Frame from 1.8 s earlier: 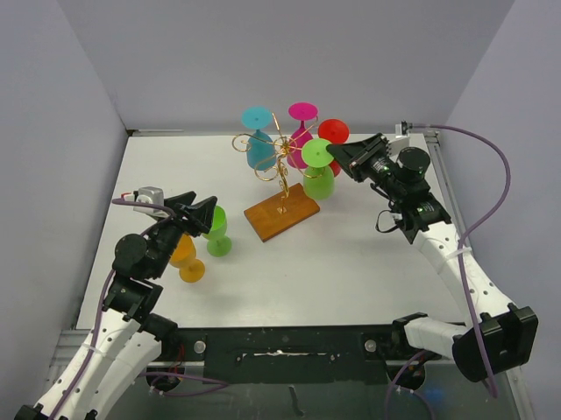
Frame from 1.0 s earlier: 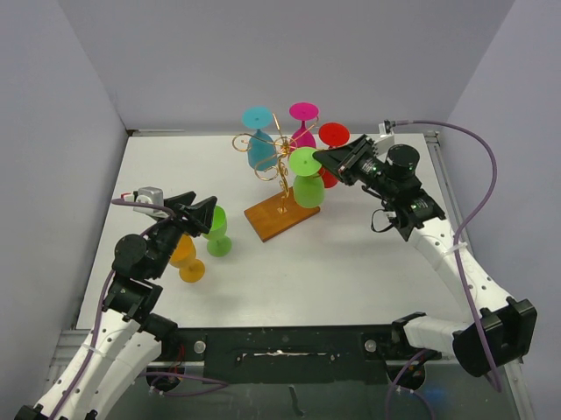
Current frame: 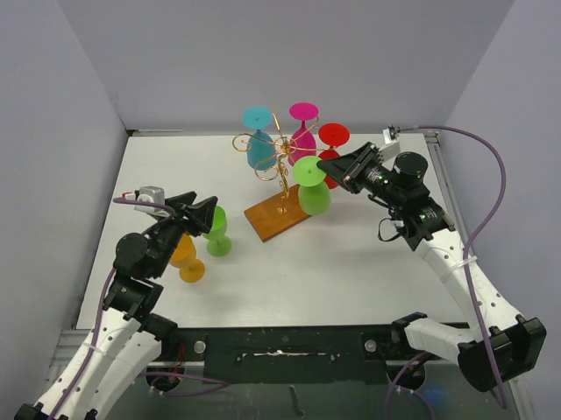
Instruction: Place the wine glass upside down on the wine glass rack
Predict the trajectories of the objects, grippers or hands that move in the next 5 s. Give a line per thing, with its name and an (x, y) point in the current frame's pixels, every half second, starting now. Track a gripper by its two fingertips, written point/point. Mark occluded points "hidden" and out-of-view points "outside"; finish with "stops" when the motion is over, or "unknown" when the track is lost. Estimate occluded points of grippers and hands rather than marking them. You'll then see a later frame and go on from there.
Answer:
green wine glass: (313, 189) (319, 188) (321, 182) (322, 180) (319, 183) (314, 187) stops
green wine glass: (216, 228) (216, 228) (216, 228) (216, 228) (216, 228) (216, 228) (215, 229) (215, 229) (212, 228) (211, 221) (193, 191)
robot's left gripper: (196, 192)/(213, 195) (196, 192)/(214, 195) (196, 192)/(214, 195) (196, 192)/(214, 195) (196, 192)/(214, 195) (197, 192)/(215, 195) (208, 198)/(225, 201) (218, 209)/(228, 210) (223, 217)/(226, 217) (221, 211)/(221, 211) (200, 189)/(200, 189)
robot's right gripper: (319, 164)/(319, 164) (326, 163)/(326, 163) (328, 157)/(328, 158) (329, 155)/(329, 155) (329, 155)/(329, 155) (327, 152)/(330, 159) (341, 152)/(353, 166) (372, 158)/(389, 170) (376, 159)/(396, 171) (376, 158)/(396, 170) (370, 156)/(389, 166)

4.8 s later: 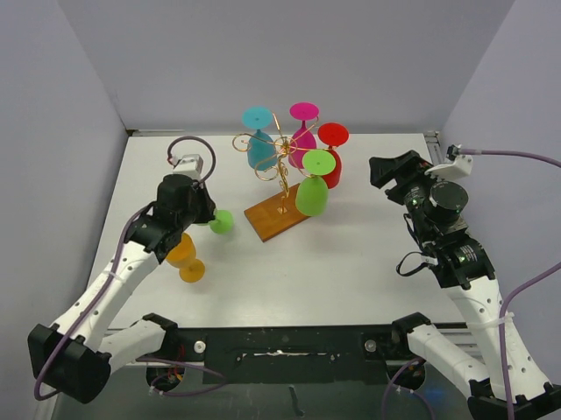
green wine glass: (201, 213) (186, 168) (178, 127) (196, 117) (202, 118) (208, 120) (213, 123) (221, 130) (239, 146) (257, 161) (270, 185)
robot's left gripper: (213, 203)/(213, 203) (184, 169)/(184, 169) (175, 136)/(175, 136) (191, 134)/(191, 134) (194, 136)/(194, 136) (201, 139)/(201, 139) (210, 146)/(210, 146) (215, 152)/(215, 152) (215, 155)/(219, 159) (202, 172)/(211, 179) (206, 156)/(215, 160)
robot's right gripper: (374, 158)/(394, 170) (359, 150)/(377, 159) (306, 129)/(319, 132) (242, 114)/(252, 119) (232, 106)/(238, 114) (231, 104)/(235, 113) (231, 106)/(231, 112) (232, 108)/(232, 112) (236, 112)/(237, 114) (273, 119)/(274, 119) (269, 161)/(271, 159)

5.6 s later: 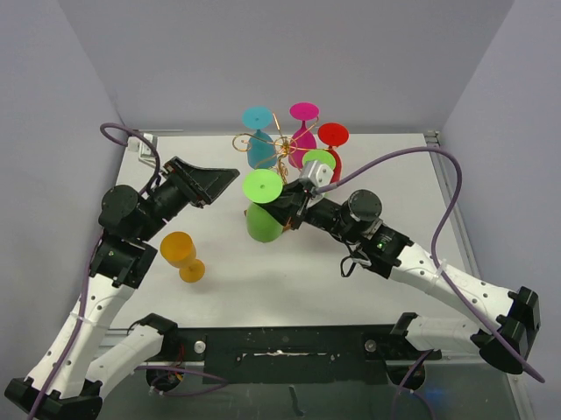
green wine glass: (264, 211) (257, 212) (245, 209) (235, 203) (237, 188) (243, 168) (249, 162) (248, 156) (246, 153) (241, 150) (235, 153)
robot's left gripper: (231, 170)/(236, 169) (241, 185)/(243, 183) (235, 191)/(235, 191) (224, 183)/(224, 183) (229, 166)/(229, 166) (233, 147)/(233, 147) (242, 139)/(242, 139) (242, 132)/(242, 132) (244, 132)/(244, 132) (238, 129)/(238, 129) (229, 131)/(229, 131)
robot's right gripper: (257, 196)/(258, 193) (248, 199)/(250, 196) (241, 202)/(243, 199) (254, 220)/(264, 201) (280, 216)/(295, 196) (288, 212)/(305, 192) stops

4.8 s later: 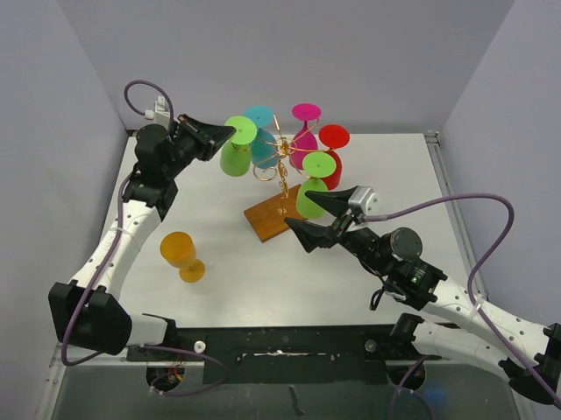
green wine glass: (237, 149) (234, 158) (238, 164) (242, 170) stops
orange wine glass: (182, 255) (182, 255) (182, 255) (182, 255) (182, 255) (182, 255) (182, 256) (182, 256) (186, 251) (178, 223) (127, 165)
robot's left gripper: (232, 128)/(232, 128) (228, 136)/(228, 136) (230, 145)/(230, 145) (229, 153)/(230, 149) (211, 170)/(217, 164) (186, 216)/(197, 212) (188, 236)/(196, 234) (193, 244)/(195, 243) (193, 241)/(193, 241) (185, 221)/(185, 221) (137, 173)/(137, 173)
robot's right gripper: (287, 214)/(304, 193) (287, 214)/(304, 193) (287, 215)/(304, 194) (287, 215)/(304, 194) (286, 214)/(303, 193) (284, 213)/(302, 193) (285, 212)/(303, 192) (286, 212)/(304, 192) (284, 210)/(303, 192) (271, 197)/(289, 182) (247, 187)/(264, 174)

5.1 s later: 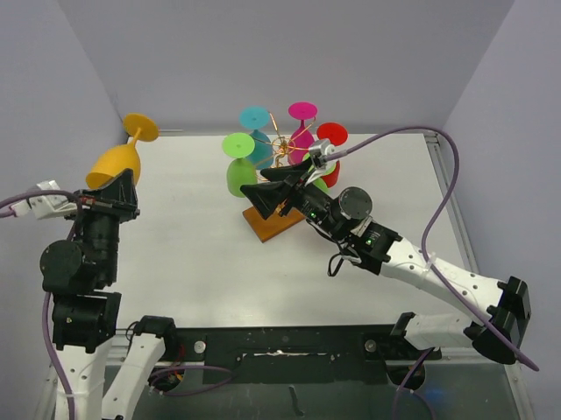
orange wine glass: (121, 158) (145, 128) (170, 131) (183, 136) (189, 136) (194, 137) (196, 139) (204, 143) (230, 148) (268, 155) (287, 191)
robot's left gripper: (129, 167)/(129, 167) (149, 148)/(149, 148) (171, 157)/(171, 157) (180, 160)/(180, 160) (184, 159)/(184, 159) (191, 162)/(191, 162) (195, 166)/(195, 166) (196, 168)/(199, 172) (184, 171)/(199, 185) (182, 168)/(198, 182) (201, 159)/(211, 166)
robot's right gripper: (244, 184)/(260, 171) (230, 164)/(245, 152) (223, 143)/(232, 139) (224, 118)/(229, 120) (223, 113)/(228, 116) (214, 116)/(218, 120) (213, 116)/(215, 118) (217, 119)/(218, 120) (246, 119)/(247, 120) (283, 129)/(284, 128) (293, 166)/(295, 164)

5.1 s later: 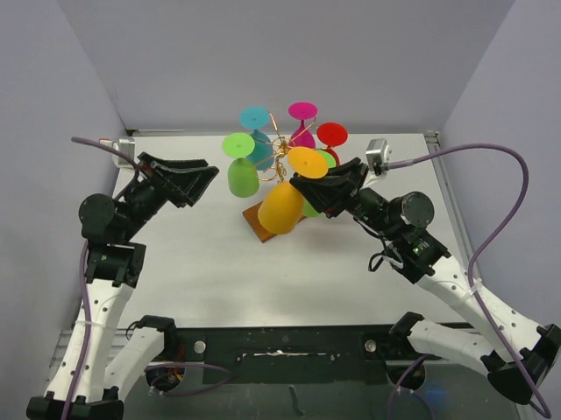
orange wine glass: (288, 196) (302, 213) (296, 209) (284, 208) (280, 206) (277, 205) (273, 201) (277, 199) (282, 193) (280, 184) (273, 178)
robot's left gripper: (207, 161)/(215, 166) (248, 178)/(252, 181) (256, 176)/(257, 173) (259, 177)/(260, 174) (265, 182)/(265, 180) (265, 185)/(265, 185) (256, 182)/(256, 182) (268, 182)/(268, 182) (274, 169)/(274, 169) (275, 163)/(275, 163) (270, 155)/(270, 155)
robot's right gripper: (293, 175)/(295, 173) (300, 197)/(302, 195) (290, 195)/(292, 193) (275, 196)/(276, 193) (271, 195)/(272, 193) (270, 195)/(272, 192) (274, 207)/(282, 192) (293, 215)/(306, 192) (305, 215)/(322, 190) (309, 214)/(328, 190) (310, 214)/(328, 190)

